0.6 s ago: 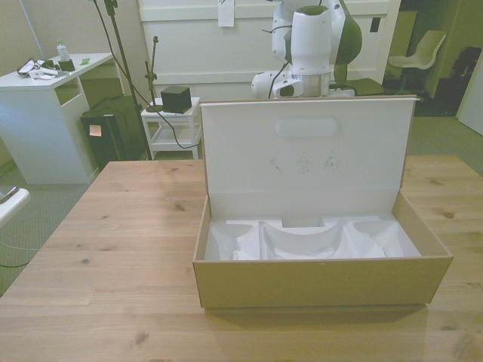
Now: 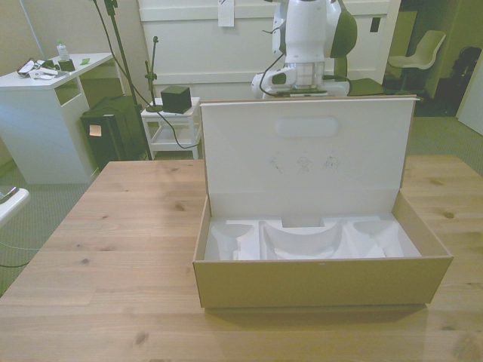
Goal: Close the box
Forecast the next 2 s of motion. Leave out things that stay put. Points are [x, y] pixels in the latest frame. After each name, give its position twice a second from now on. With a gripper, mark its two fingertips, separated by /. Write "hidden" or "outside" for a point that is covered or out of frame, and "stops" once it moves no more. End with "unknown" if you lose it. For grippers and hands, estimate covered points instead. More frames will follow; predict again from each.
cardboard box with hinged lid: [314, 206] [314, 206] [315, 222] [316, 239] [317, 249]
robot gripper: [284, 156]/[322, 155] [252, 130]/[292, 128] [243, 133]/[285, 129] [235, 136]/[279, 131] [229, 138]/[275, 131]

